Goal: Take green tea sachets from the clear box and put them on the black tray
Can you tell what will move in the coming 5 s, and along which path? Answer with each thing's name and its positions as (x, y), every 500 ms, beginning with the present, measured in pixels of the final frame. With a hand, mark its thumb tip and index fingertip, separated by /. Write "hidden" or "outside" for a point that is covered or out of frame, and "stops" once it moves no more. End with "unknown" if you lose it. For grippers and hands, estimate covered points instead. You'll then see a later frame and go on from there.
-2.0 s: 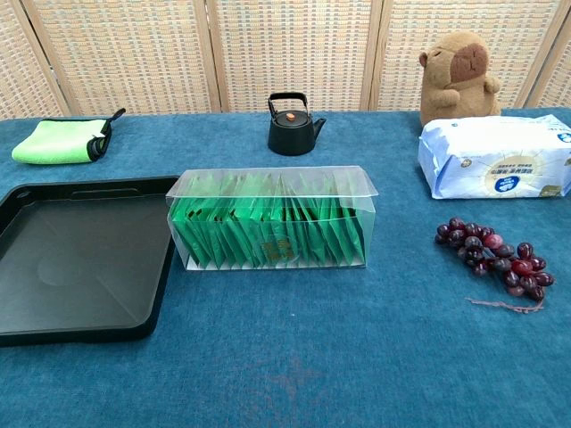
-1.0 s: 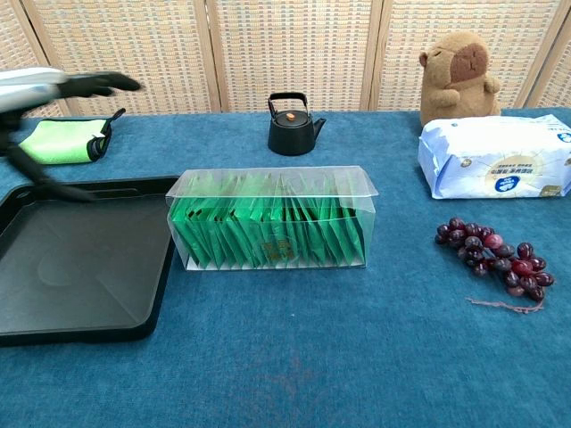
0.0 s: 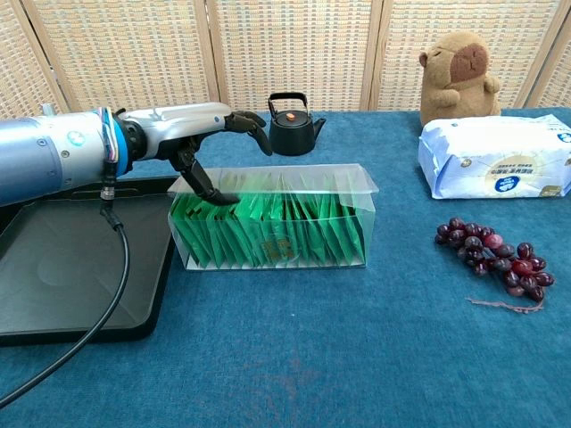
clear plastic box with hinged lid: (272, 216) (272, 206) (272, 184) (272, 184) (272, 184) (270, 184) (268, 188) (269, 201) stops
five-fingered robot hand: (238, 200)/(270, 154) (241, 159)/(267, 130) (221, 109)/(240, 87) (210, 123)/(224, 115) (203, 132)/(211, 136) (200, 131)/(206, 141) (200, 122)/(208, 112) (203, 107)/(217, 50) (221, 143)/(252, 117) (238, 186)/(266, 168) (261, 196)/(287, 181)

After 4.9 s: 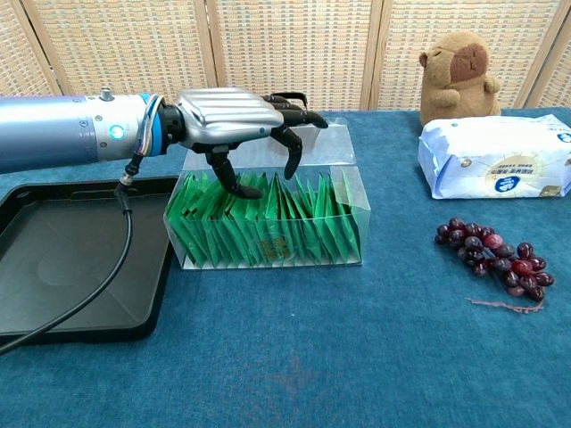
bunch of green tea sachets: (286, 219) (286, 220) (290, 223) (292, 224) (292, 210) (293, 170) (285, 124) (172, 92) (77, 151) (88, 235) (95, 252)
five-fingered robot hand: (261, 194)/(287, 178) (260, 204)/(285, 190) (269, 203)/(293, 195) (274, 203)/(285, 201) (275, 188)/(282, 185) (272, 150)/(278, 144) (257, 104)/(261, 95) (136, 72)/(141, 62) (38, 127)/(50, 118) outside outside

